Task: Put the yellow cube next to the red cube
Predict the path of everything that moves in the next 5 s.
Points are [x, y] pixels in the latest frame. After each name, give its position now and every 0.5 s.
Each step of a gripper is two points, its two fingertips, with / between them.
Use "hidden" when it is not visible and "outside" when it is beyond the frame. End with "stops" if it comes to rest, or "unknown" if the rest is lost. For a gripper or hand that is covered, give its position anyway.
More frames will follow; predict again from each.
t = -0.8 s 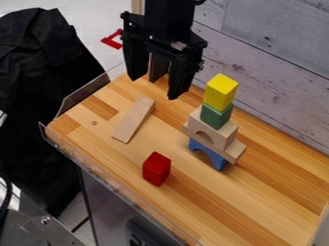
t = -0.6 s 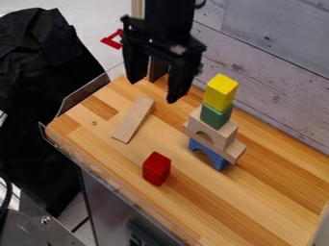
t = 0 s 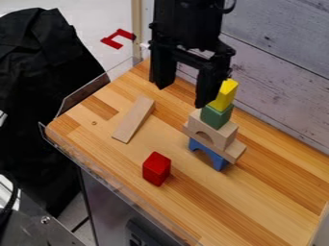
yellow cube: [221, 92] [221, 92] [221, 92] [221, 92] [221, 92] [220, 92] [213, 82] [188, 116] [176, 148] [183, 176] [184, 187]
black robot gripper: [161, 88]/[199, 107] [179, 76]/[217, 94] [186, 73]/[225, 91] [191, 86]/[229, 105] [194, 95]/[231, 115] [196, 98]/[224, 112] [190, 88]/[217, 101] [165, 124]/[191, 136] [153, 157]/[179, 169] [160, 184]/[186, 197] [162, 195]/[188, 208]

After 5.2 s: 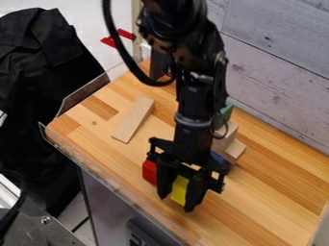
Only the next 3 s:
yellow cube: [184, 190] [185, 192] [189, 195] [193, 198] stops
black robot gripper: [162, 198]/[188, 211] [164, 200]/[190, 213] [168, 202]/[194, 216] [162, 203]/[199, 223] [161, 166]/[202, 187] [162, 120]/[204, 140] [162, 93]/[206, 111]

